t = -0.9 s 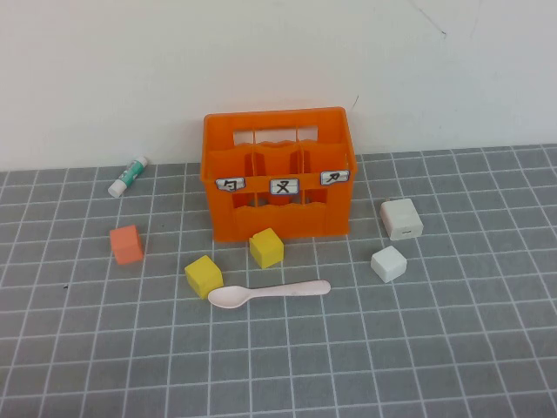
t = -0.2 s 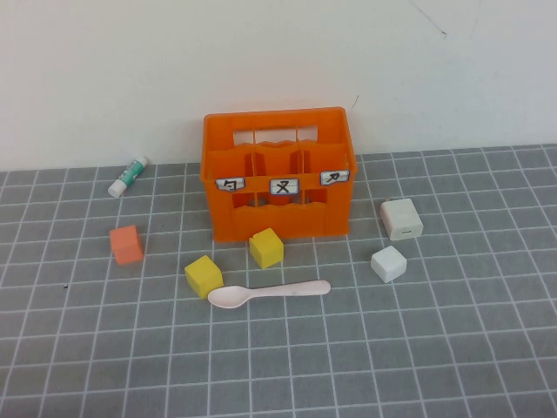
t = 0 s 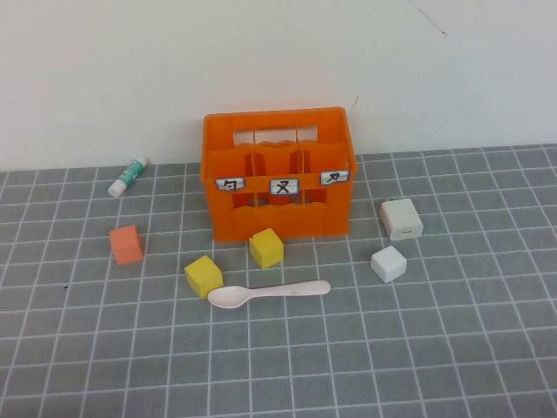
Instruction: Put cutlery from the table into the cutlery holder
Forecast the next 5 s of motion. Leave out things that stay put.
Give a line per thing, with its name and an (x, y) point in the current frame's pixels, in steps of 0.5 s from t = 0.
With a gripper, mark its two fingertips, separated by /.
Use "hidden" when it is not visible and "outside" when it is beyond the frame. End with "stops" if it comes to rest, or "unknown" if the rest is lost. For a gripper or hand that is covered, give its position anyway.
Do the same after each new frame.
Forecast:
pale pink plastic spoon: (265, 293) (265, 293) (265, 293) (265, 293) (265, 293) (265, 293) (265, 293) (265, 293) (262, 299) (234, 221) (200, 123)
robot's left gripper: outside outside outside (85, 289)/(85, 289) (255, 265)/(258, 279) (281, 285)/(293, 319) (273, 280)/(285, 309) (271, 269)/(281, 298) (273, 294)/(276, 301) (270, 255)/(274, 263) (218, 126)/(227, 130)

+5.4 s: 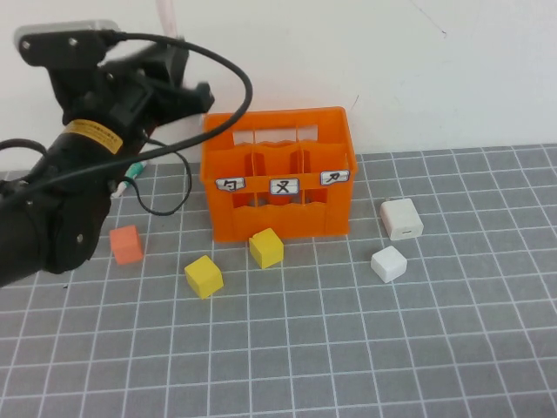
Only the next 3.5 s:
pale pink plastic spoon: (172, 44) (209, 88) hidden hidden (241, 186) stops
robot's left gripper: (174, 44)/(184, 43) (205, 93)/(214, 94) (218, 104)/(240, 109) (168, 81)/(170, 82) (78, 232)/(78, 232) outside outside outside

